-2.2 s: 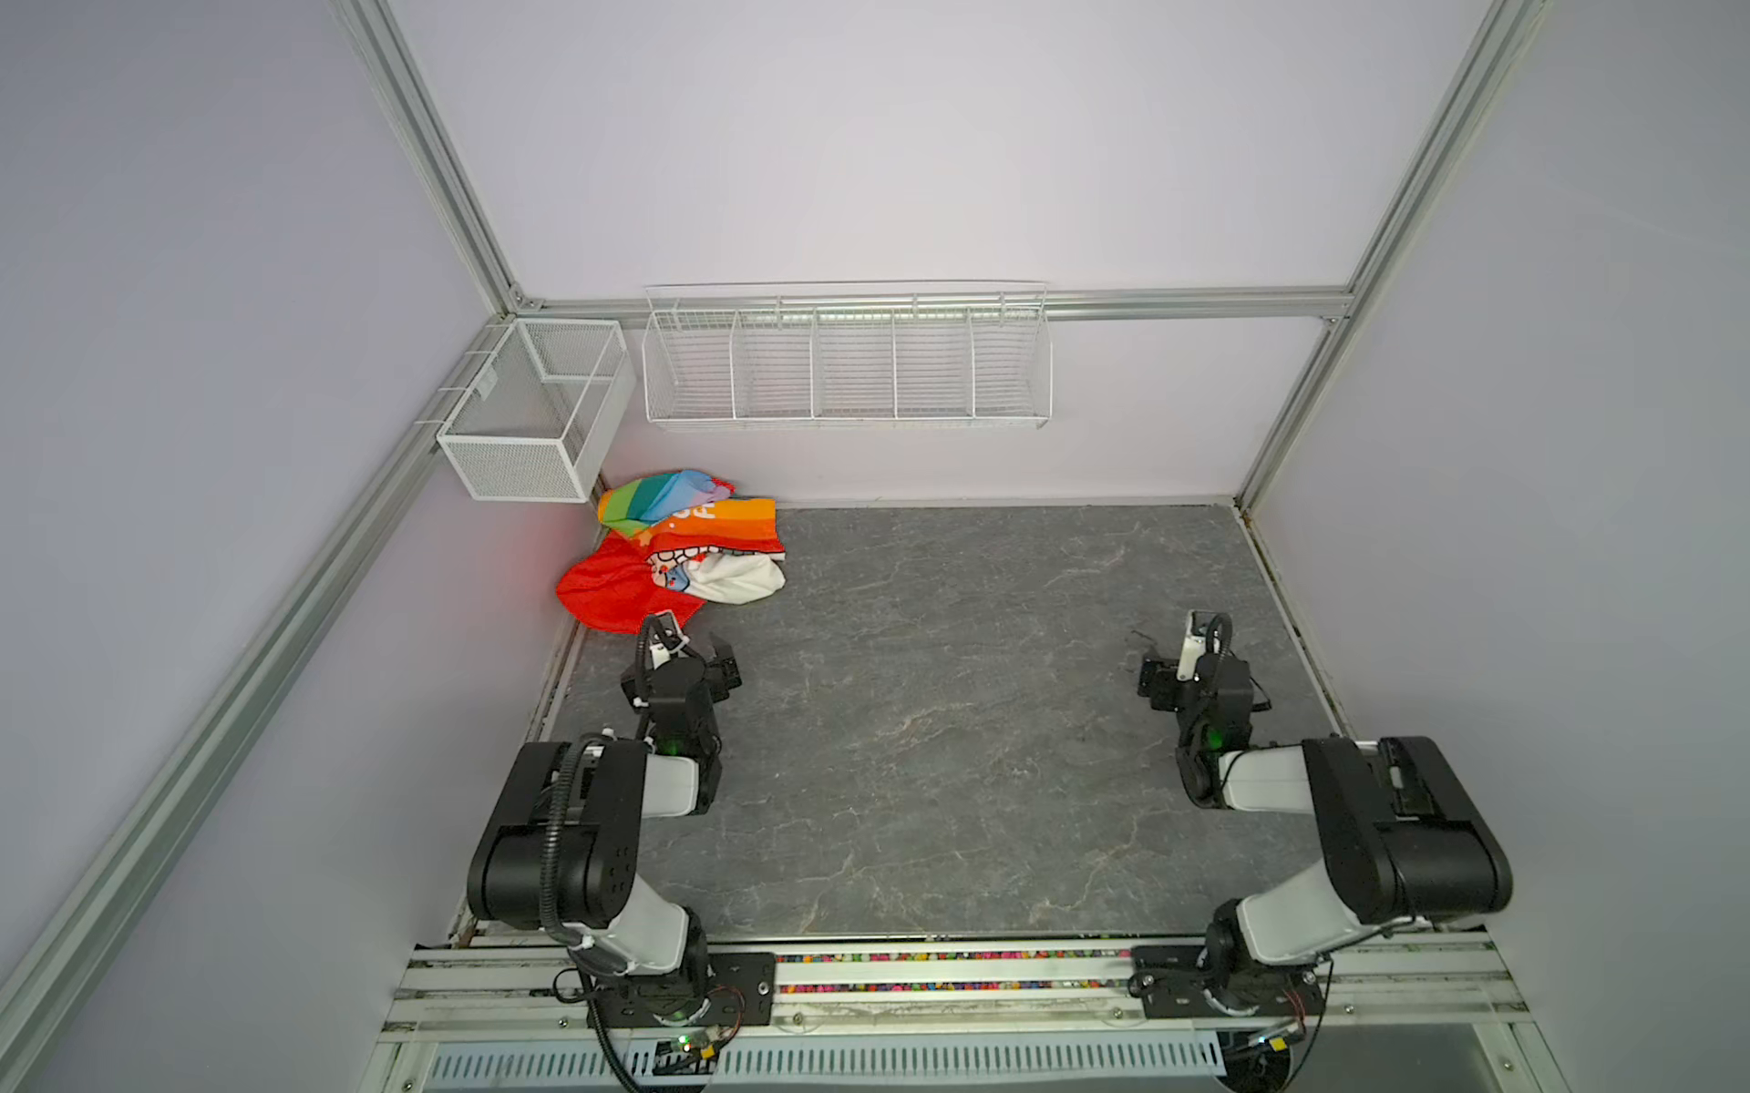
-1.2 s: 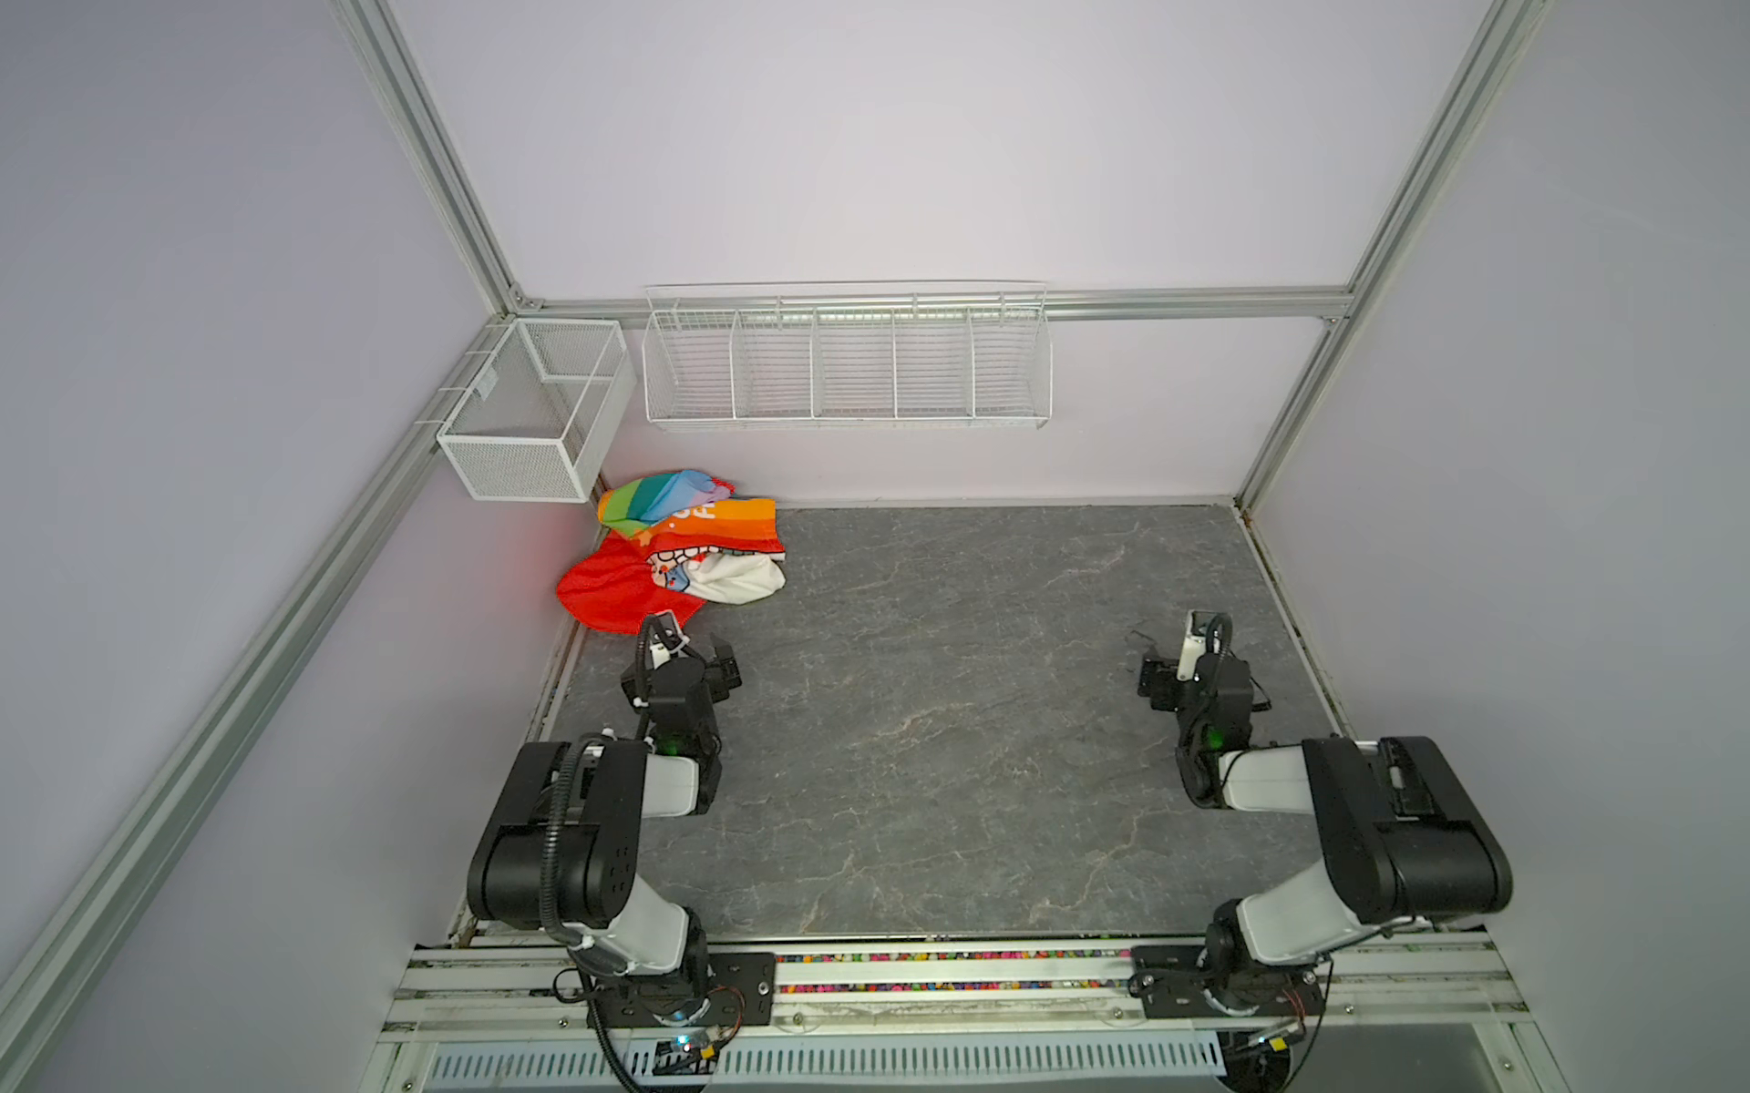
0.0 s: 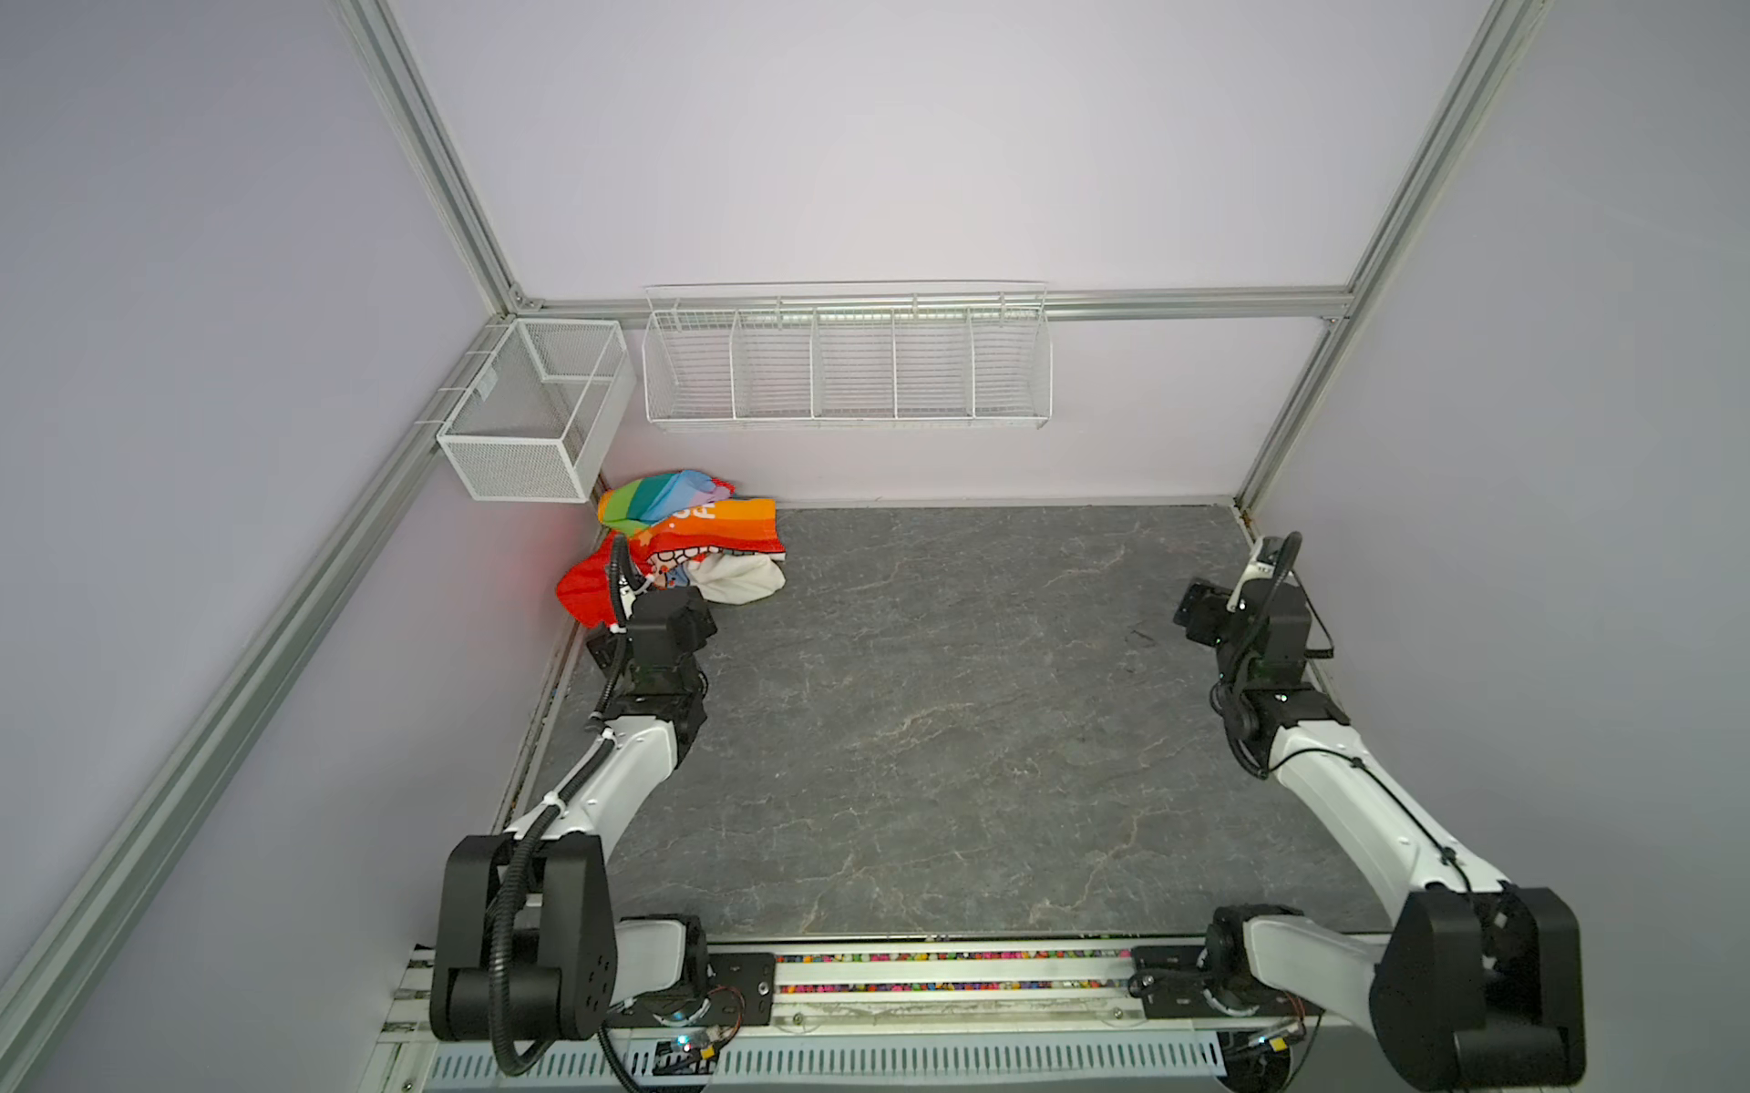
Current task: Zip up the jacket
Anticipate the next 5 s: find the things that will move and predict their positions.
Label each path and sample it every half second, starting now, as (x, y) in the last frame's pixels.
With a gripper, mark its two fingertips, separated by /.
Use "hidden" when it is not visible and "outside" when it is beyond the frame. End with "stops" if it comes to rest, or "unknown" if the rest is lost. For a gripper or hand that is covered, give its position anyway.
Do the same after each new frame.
red, white and rainbow hooded jacket: (670, 549) (670, 549) (670, 549) (670, 549) (670, 549) (679, 558) (716, 594) (787, 639) (893, 687) (943, 702) (943, 702)
robot's left gripper: (606, 623)/(676, 592) (614, 605)/(648, 575) (674, 650)/(694, 619) (669, 654)/(683, 623) (673, 628)/(674, 625) (683, 630)/(683, 628) (759, 641)/(761, 639) (872, 644)/(874, 643) (995, 668)/(1008, 669) (947, 635)/(978, 640) (813, 600)/(894, 610)
robot's right gripper: (1198, 578)/(1264, 598) (1195, 603)/(1250, 640) (1130, 622)/(1180, 652) (1129, 632)/(1178, 659) (1124, 637)/(1179, 666) (1117, 642)/(1167, 667) (1104, 646)/(1154, 670) (1094, 651)/(1146, 675) (1093, 657)/(1148, 681) (1094, 652)/(1152, 678) (1139, 598)/(1196, 619)

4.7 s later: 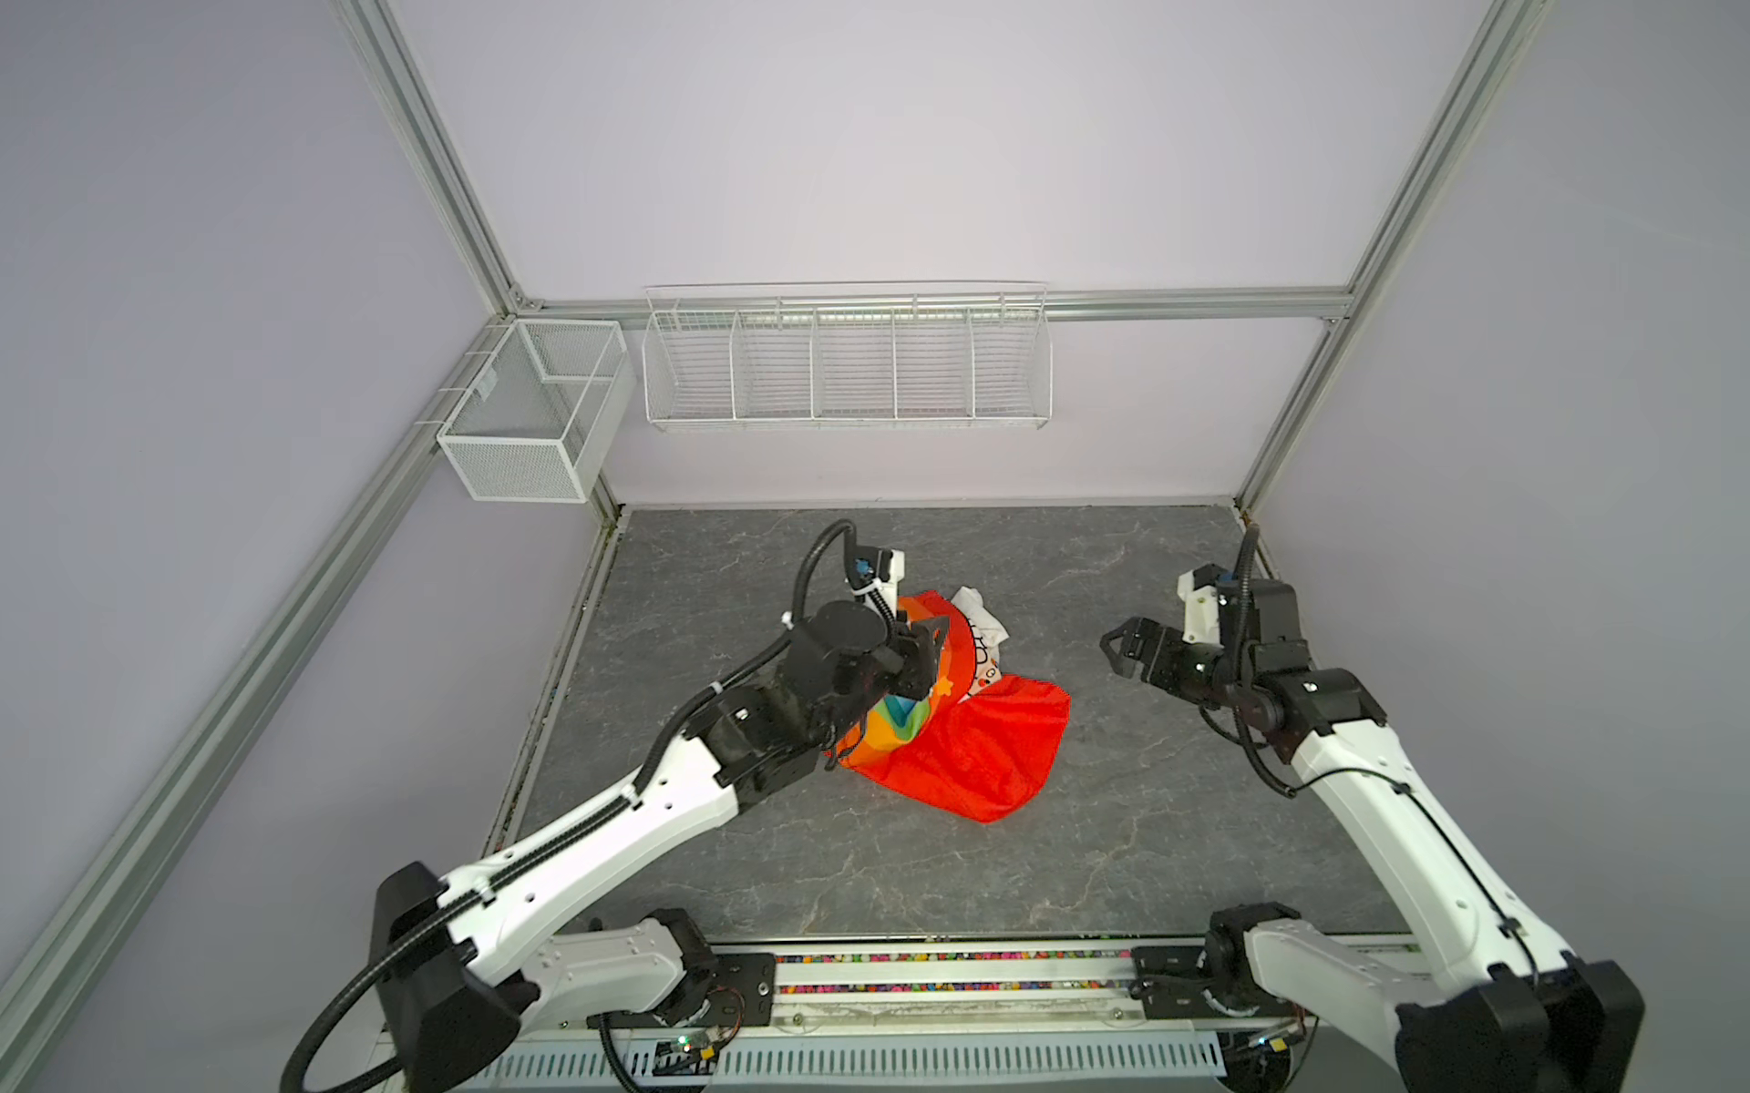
robot's left gripper: (907, 616)/(947, 623) (792, 594)/(872, 598) (896, 655)/(944, 663) (920, 684)/(969, 691) (946, 674)/(959, 675) (925, 633)/(928, 633) (852, 584)/(855, 584) (834, 622)/(863, 621) (823, 670)/(857, 665) (888, 784)/(931, 776) (935, 810)/(976, 803)
robot's right gripper: (1103, 641)/(1160, 664) (1145, 584)/(1204, 610) (1077, 653)/(1123, 675) (1037, 711)/(1081, 728) (1038, 695)/(1058, 702) (1057, 661)/(1059, 662) (1123, 635)/(1126, 636) (1115, 651)/(1118, 652) (1088, 652)/(1136, 671) (1082, 658)/(1130, 678) (1077, 669)/(1125, 689)

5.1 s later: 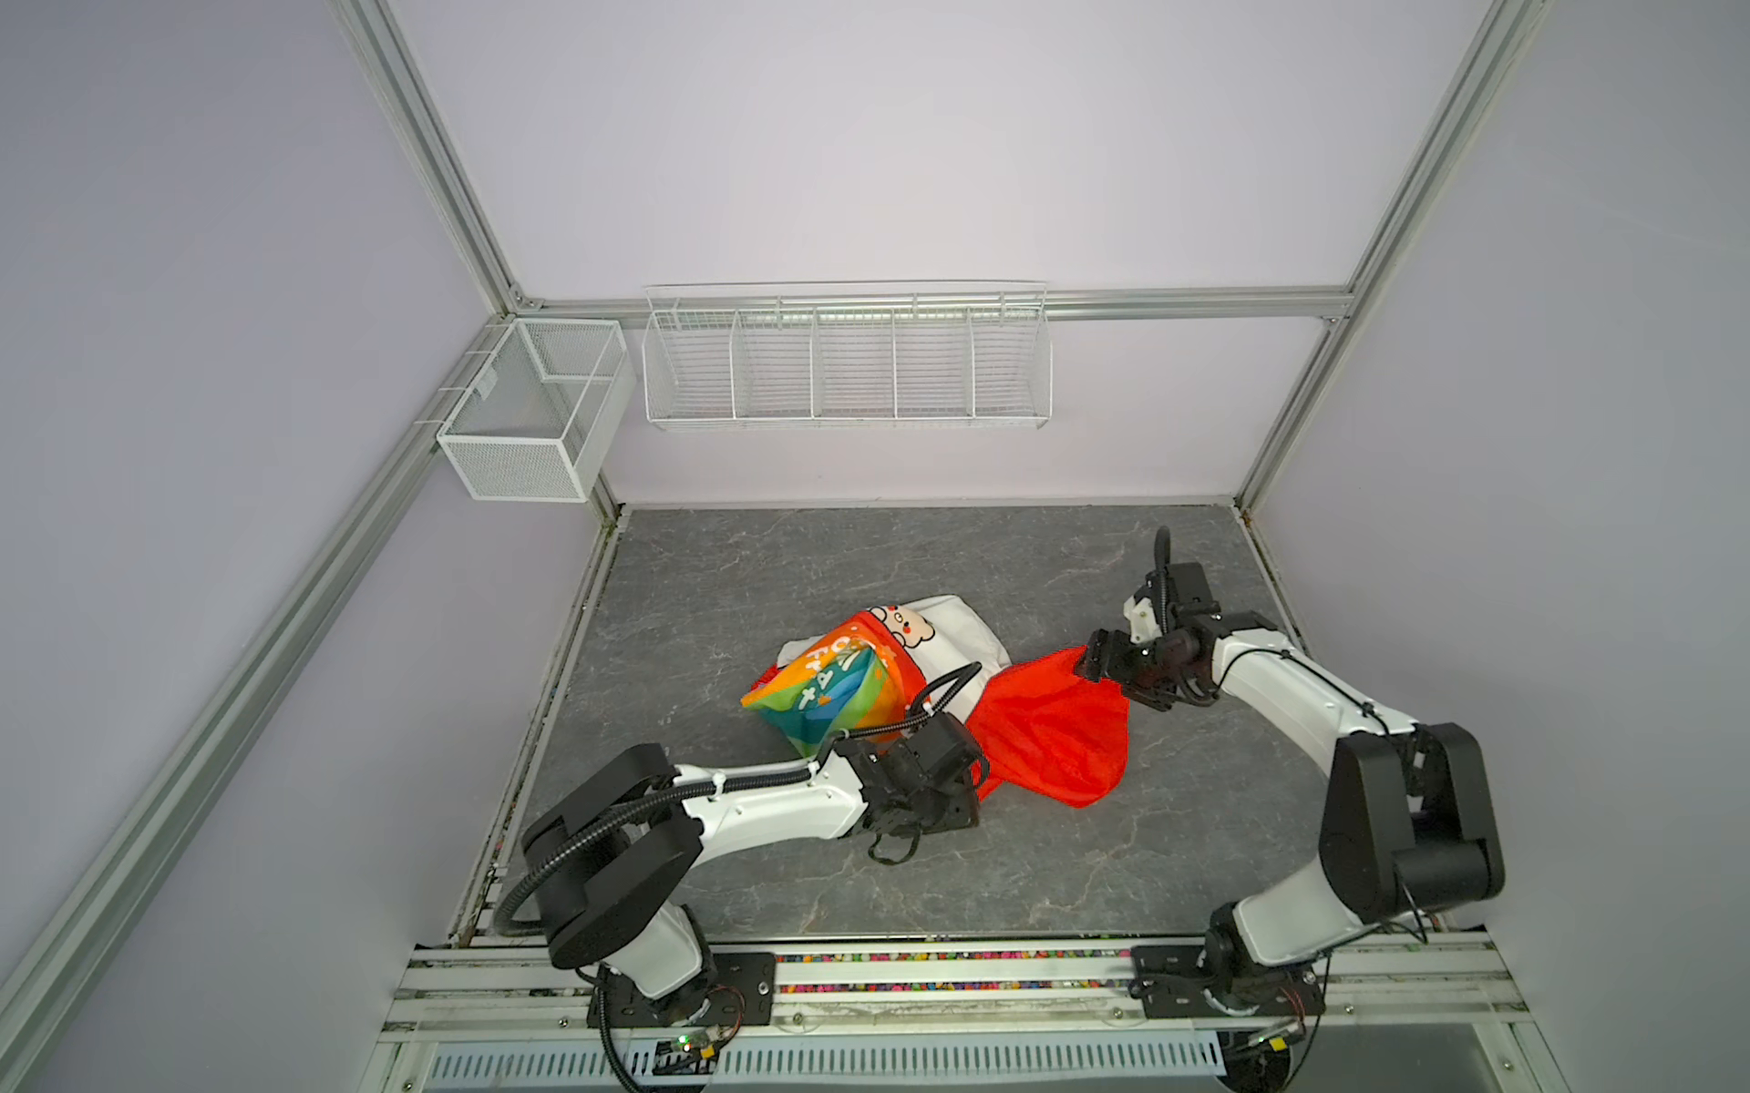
red, white and rainbow hooded jacket: (941, 708) (941, 705) (922, 697) (911, 701) (902, 705) (898, 676) (936, 654) (982, 648) (974, 666) (938, 697) (938, 700)
robot's left gripper: (936, 813)/(976, 806) (958, 802)/(961, 801) (892, 768)/(895, 768) (841, 777)/(844, 776) (845, 762)/(848, 761) (851, 731)/(854, 730) (871, 633)/(874, 633) (913, 611)/(916, 612) (925, 611)/(928, 612) (849, 611)/(873, 605) (876, 686)/(912, 676)
robot's right gripper: (1076, 670)/(1122, 690) (1078, 673)/(1104, 685) (1060, 644)/(1105, 662) (976, 677)/(1013, 687) (981, 694)/(1023, 702) (1012, 677)/(1015, 677) (1052, 556)/(1054, 556) (1109, 496)/(1111, 496) (1086, 500)/(1088, 501) (1018, 550)/(1019, 551) (980, 551)/(1006, 576)

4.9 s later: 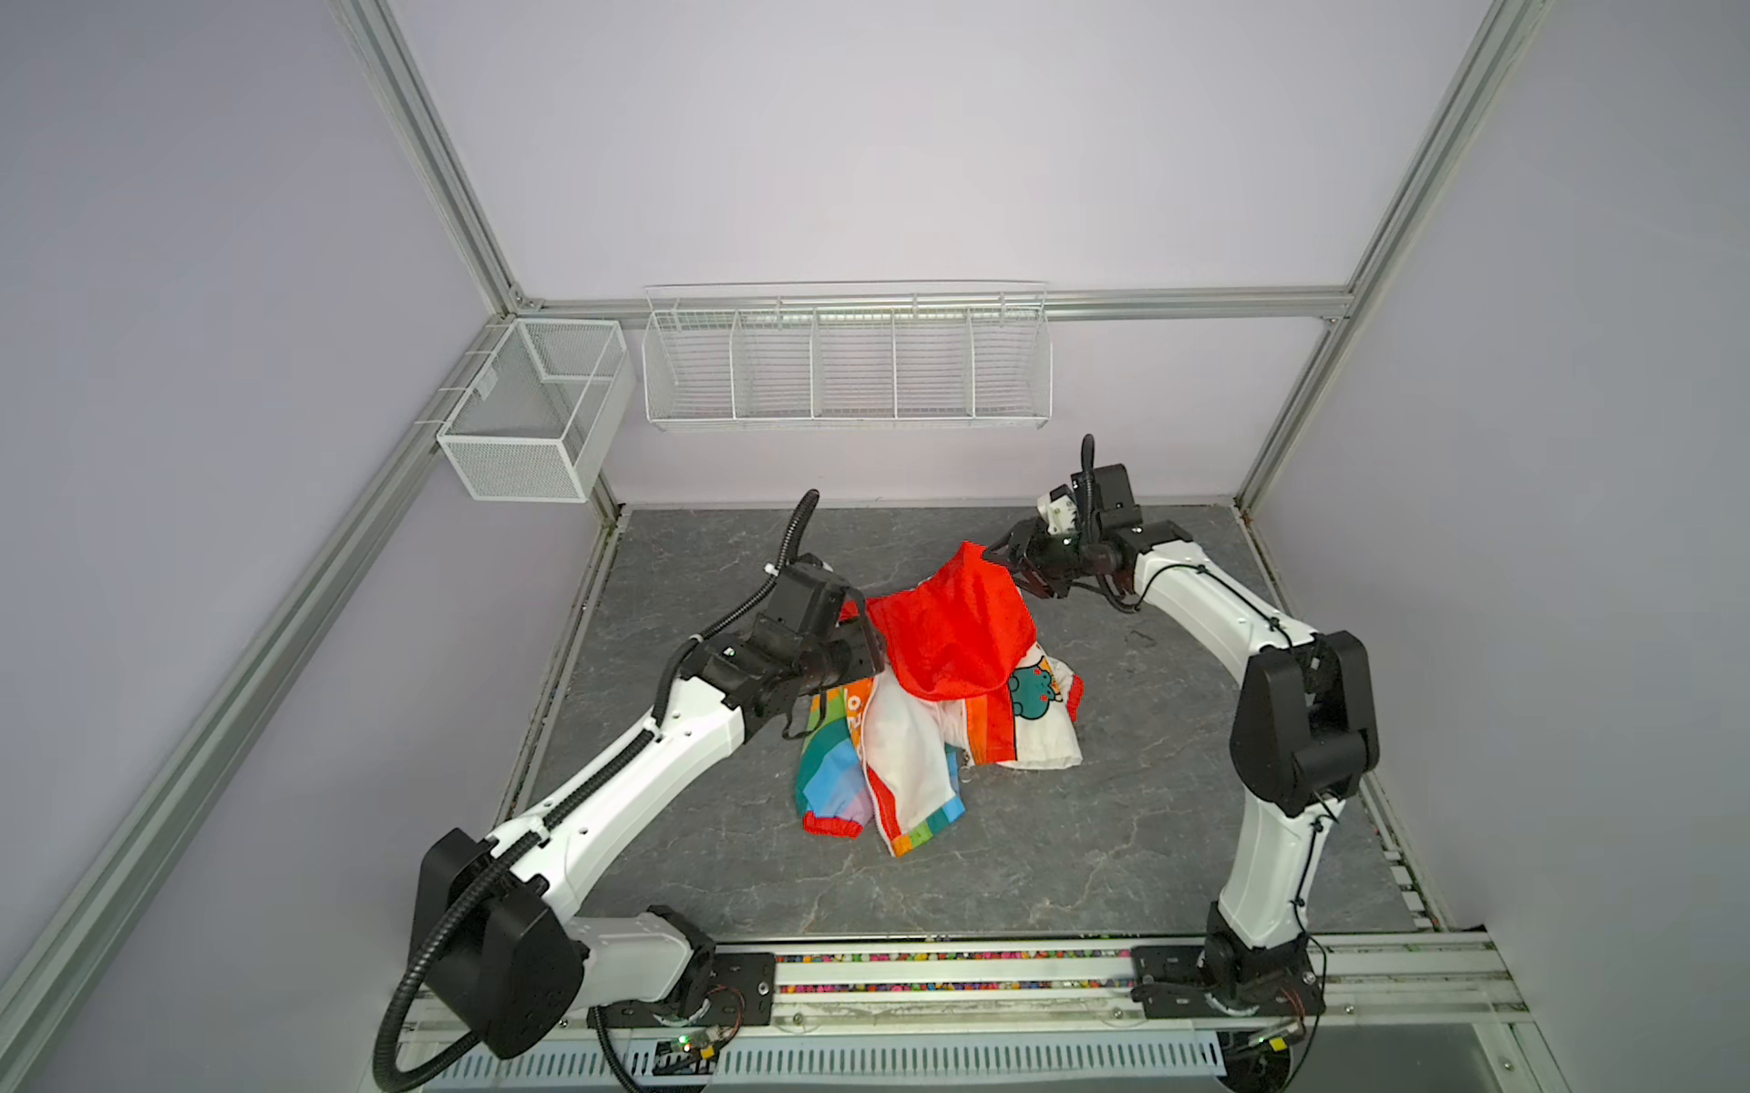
red, white and rainbow hooded jacket: (938, 700) (938, 700) (938, 700) (938, 700) (930, 693) (922, 686) (904, 680) (902, 689) (916, 691) (937, 701) (946, 705)
robot's left gripper: (849, 654)/(884, 642) (903, 714)/(942, 708) (930, 696)/(969, 689) (962, 680)/(967, 680) (924, 618)/(927, 618) (826, 547)/(828, 546) (782, 515)/(804, 506) (780, 561)/(812, 547) (846, 658)/(872, 648) (881, 623)/(906, 615) (860, 598)/(887, 591)
robot's right gripper: (983, 554)/(1003, 574) (1015, 566)/(1060, 594) (1067, 651)/(1123, 673) (1074, 664)/(1132, 685) (1054, 683)/(1108, 700) (1023, 709)/(1077, 721) (1014, 720)/(1057, 728) (1020, 720)/(1039, 724) (1058, 698)/(1060, 699) (1092, 728)/(1099, 729) (1070, 708)/(1118, 714)

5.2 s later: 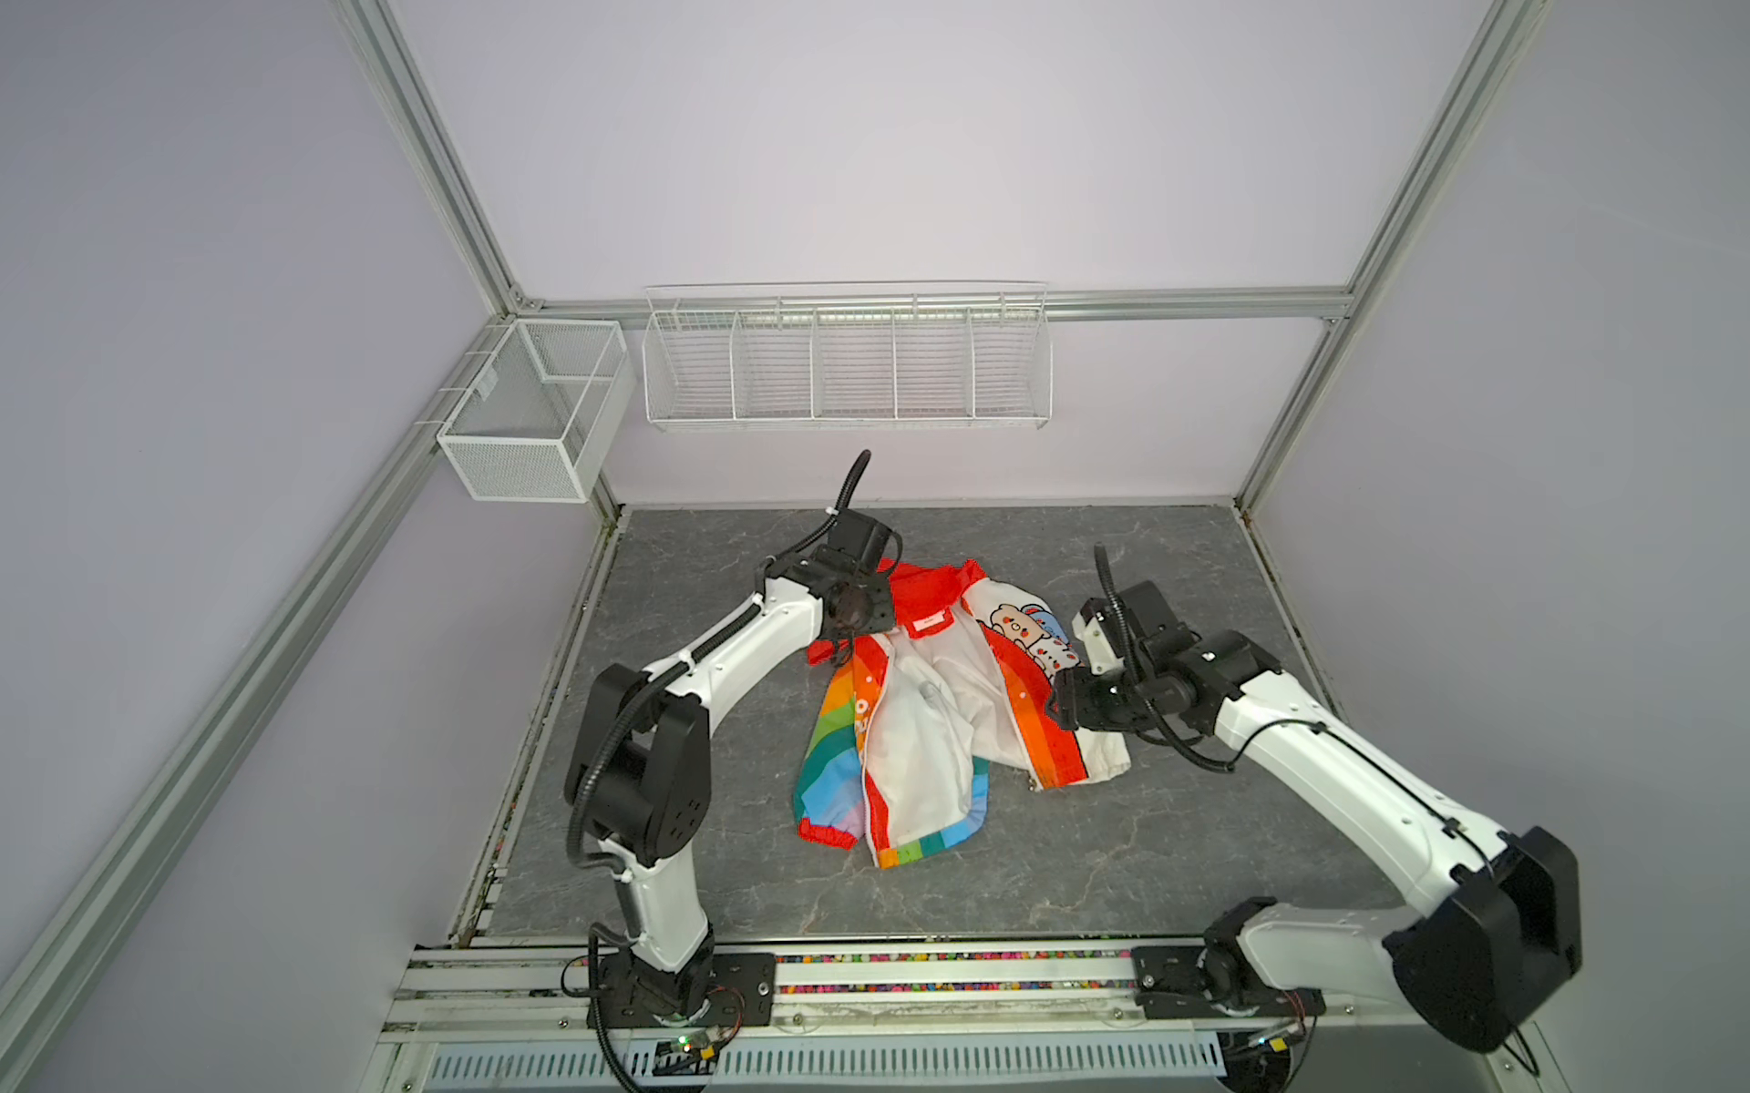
robot's left gripper: (855, 620)/(884, 615) (868, 669)/(897, 666) (879, 656)/(906, 656) (884, 656)/(887, 656) (886, 624)/(889, 624) (900, 620)/(903, 620) (900, 615)/(902, 615) (901, 612)/(904, 612) (902, 601)/(904, 601) (918, 562)/(921, 561) (960, 561)/(965, 559)
robot's right gripper: (1047, 709)/(1087, 711) (930, 730)/(948, 728) (942, 768)/(950, 768) (942, 768)/(949, 769) (928, 764)/(956, 765) (885, 787)/(930, 777) (851, 826)/(892, 810) (870, 823)/(890, 815) (883, 812)/(885, 811) (926, 756)/(929, 756) (1004, 741)/(1006, 742)

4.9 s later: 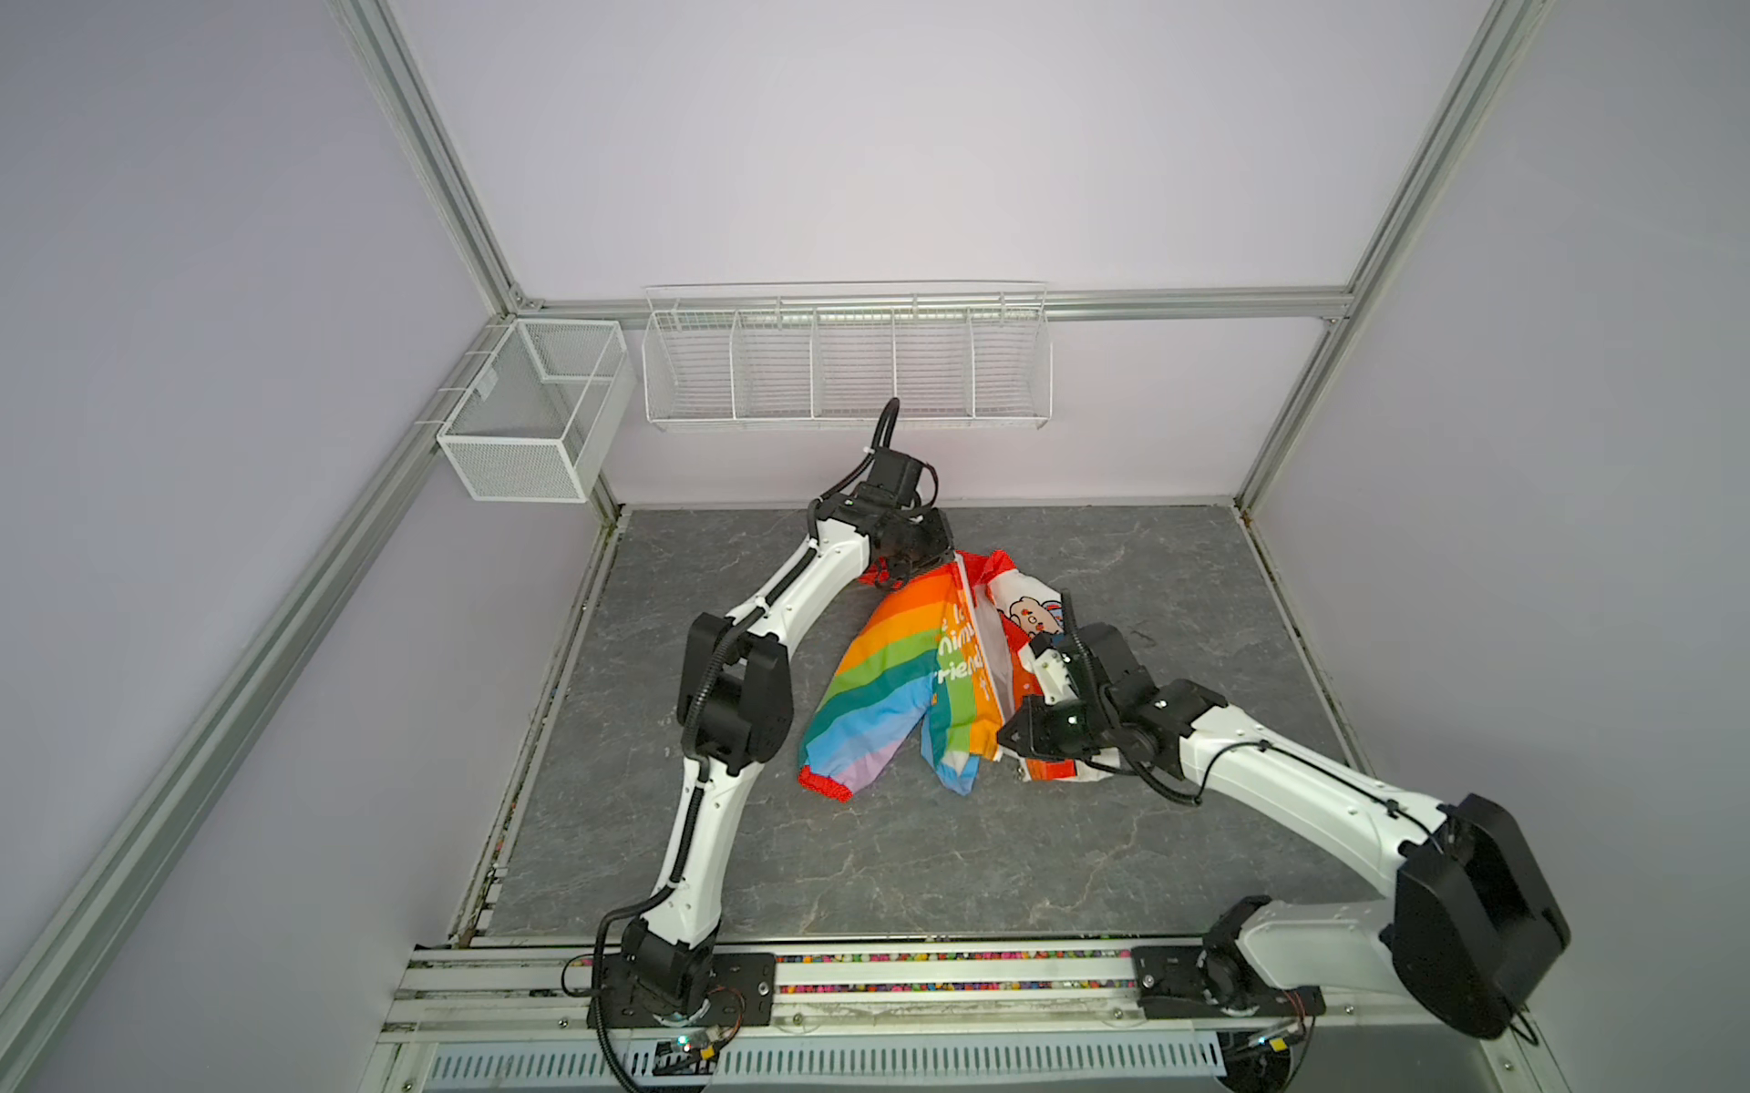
red, white and rainbow hooded jacket: (954, 675) (950, 675) (943, 675) (915, 674) (886, 672) stops
robot's left gripper: (954, 556)/(956, 555) (951, 567)/(972, 557) (916, 613)/(928, 607) (882, 631)/(890, 627) (809, 636)/(818, 631) (810, 610)/(822, 604) (886, 627)/(907, 621) (878, 693)/(901, 685) (932, 718)/(958, 711) (952, 746)/(976, 739) (972, 744)/(985, 740)
robot's right gripper: (997, 739)/(1000, 739) (1014, 771)/(1017, 772) (986, 793)/(989, 793) (939, 800)/(942, 800) (884, 795)/(887, 795) (933, 788)/(938, 789) (976, 765)/(1005, 770) (984, 768)/(1009, 771) (1003, 770)/(1016, 772) stops

